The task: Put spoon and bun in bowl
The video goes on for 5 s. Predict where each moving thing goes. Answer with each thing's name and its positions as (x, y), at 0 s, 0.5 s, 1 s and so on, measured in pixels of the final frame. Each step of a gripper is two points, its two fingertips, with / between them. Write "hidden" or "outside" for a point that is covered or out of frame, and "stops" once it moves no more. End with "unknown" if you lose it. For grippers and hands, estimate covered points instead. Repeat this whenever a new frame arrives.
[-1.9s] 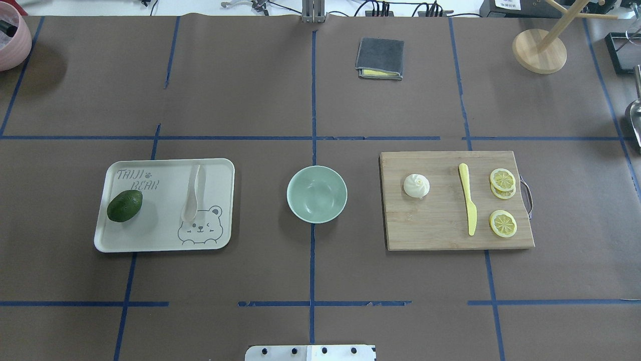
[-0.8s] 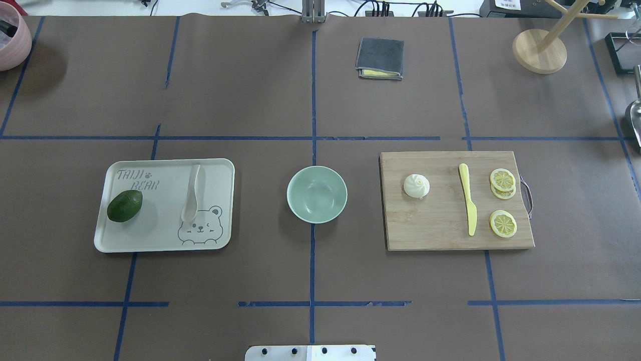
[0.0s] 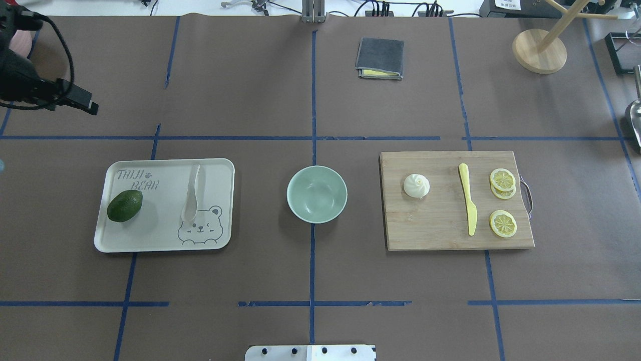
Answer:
white soup spoon: (191, 197) (191, 197) (191, 197) (191, 197) (191, 197) (192, 196) (197, 193) (240, 183) (279, 178) (305, 180) (316, 183)
robot's left gripper: (58, 106)/(97, 111) (140, 148)/(177, 149) (172, 172)/(203, 172) (180, 181)/(208, 182) (186, 182)/(204, 182) (192, 181)/(198, 181) (195, 176)/(202, 176) (237, 163)/(243, 161) (278, 164)/(284, 160) (299, 166)/(305, 163) (307, 168)/(313, 165)
robot's right gripper: outside outside outside outside outside outside (605, 100)/outside (521, 115)/(559, 124) (450, 141)/(488, 149) (421, 158)/(458, 164) (412, 168)/(449, 173)

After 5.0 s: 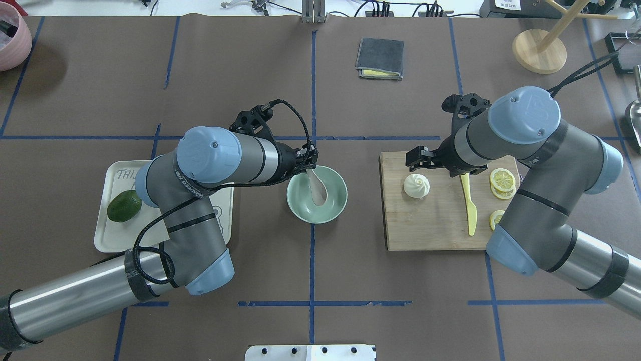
white steamed bun: (417, 186) (417, 186) (416, 186) (409, 184) (382, 174) (354, 166) (323, 174) (318, 184) (317, 197) (316, 209) (317, 210)
robot's left gripper: (307, 168)/(313, 165) (298, 171)/(321, 157) (275, 160)/(306, 139) (245, 138)/(276, 116) (172, 114)/(206, 99) (99, 105)/(135, 102) (33, 91)/(72, 96) outside/(35, 93) outside outside outside
robot's right gripper: (412, 168)/(449, 173) (404, 176)/(440, 179) (404, 182)/(433, 184) (413, 184)/(418, 184) (392, 173)/(397, 173) (349, 162)/(352, 162) (318, 172)/(323, 173) (301, 175)/(331, 177) (299, 164)/(339, 168) (363, 141)/(404, 142) (470, 124)/(510, 120)

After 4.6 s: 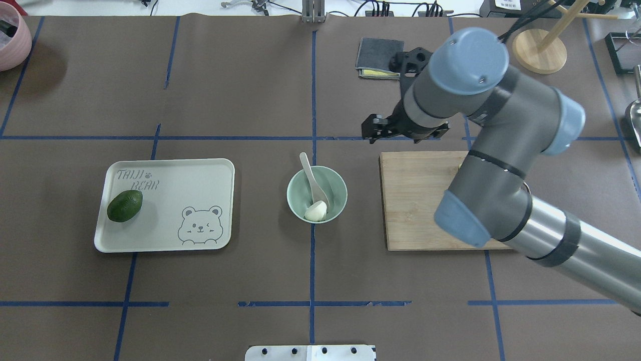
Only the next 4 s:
robot's right gripper: (380, 138)/(421, 138) (488, 121)/(528, 117) (596, 120)/(635, 114) outside outside stops

